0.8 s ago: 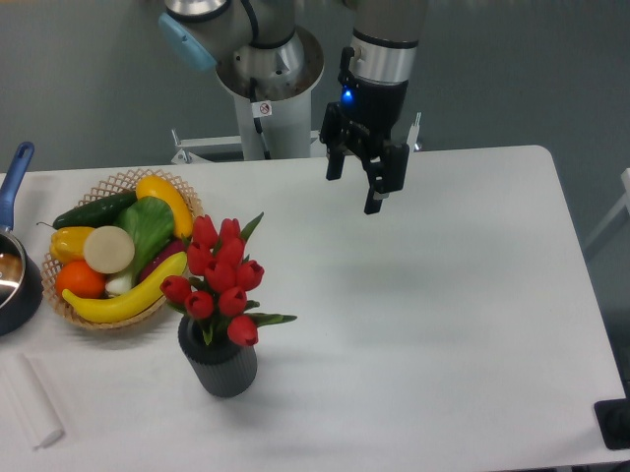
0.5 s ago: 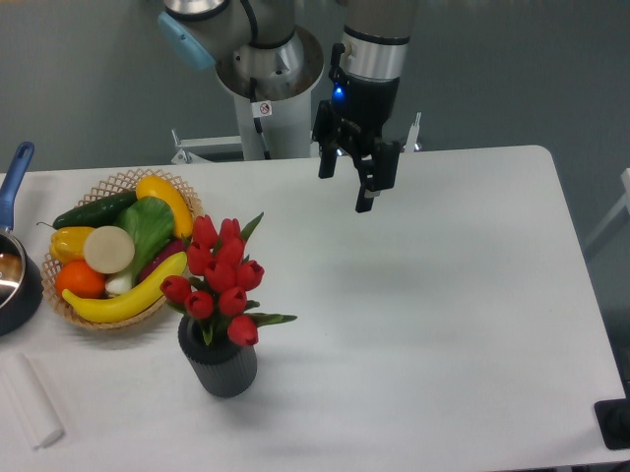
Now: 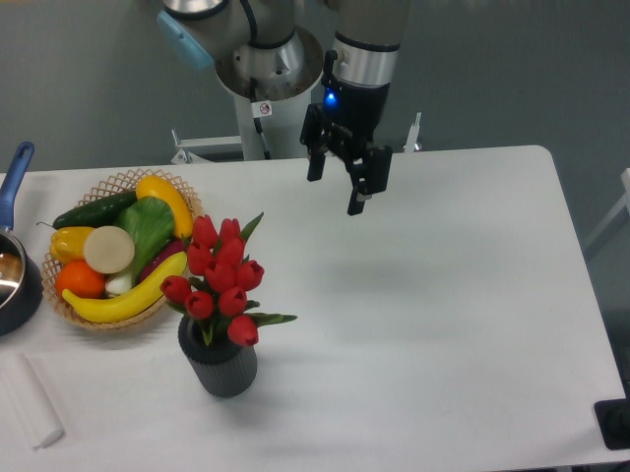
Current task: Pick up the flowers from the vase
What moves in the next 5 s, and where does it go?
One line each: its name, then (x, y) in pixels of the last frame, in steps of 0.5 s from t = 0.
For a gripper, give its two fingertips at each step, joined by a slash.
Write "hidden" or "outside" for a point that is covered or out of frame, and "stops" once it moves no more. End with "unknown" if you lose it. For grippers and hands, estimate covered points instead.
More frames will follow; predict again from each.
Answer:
red tulip bouquet: (222, 282) (222, 282) (222, 282) (222, 282) (222, 283) (223, 285) (224, 286) (218, 293) (211, 302) (211, 313) (208, 319)
gripper: (352, 212)/(314, 181) (335, 221)/(291, 190) (320, 235)/(274, 204) (297, 271)/(251, 238) (266, 302)/(222, 262) (256, 310)/(214, 268) (255, 327)/(214, 283) (244, 336)/(205, 290) (231, 333)/(208, 304) (229, 331)/(208, 306) (227, 331)/(210, 311)

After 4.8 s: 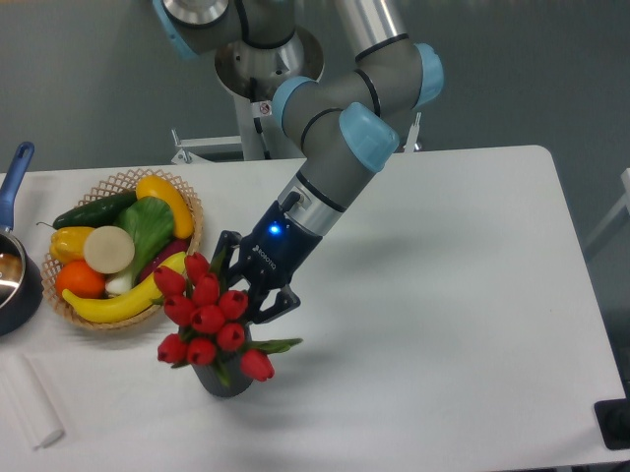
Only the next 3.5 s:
red tulip bouquet: (211, 319) (204, 319) (198, 320) (195, 299) (209, 278) (225, 272) (238, 266) (252, 264)
gripper: (229, 332)/(208, 308) (226, 330)/(210, 311) (220, 326)/(208, 311) (210, 310)/(197, 295) (218, 292)/(201, 277) (235, 286)/(215, 270) (237, 281)/(215, 265) (263, 282)/(240, 266)

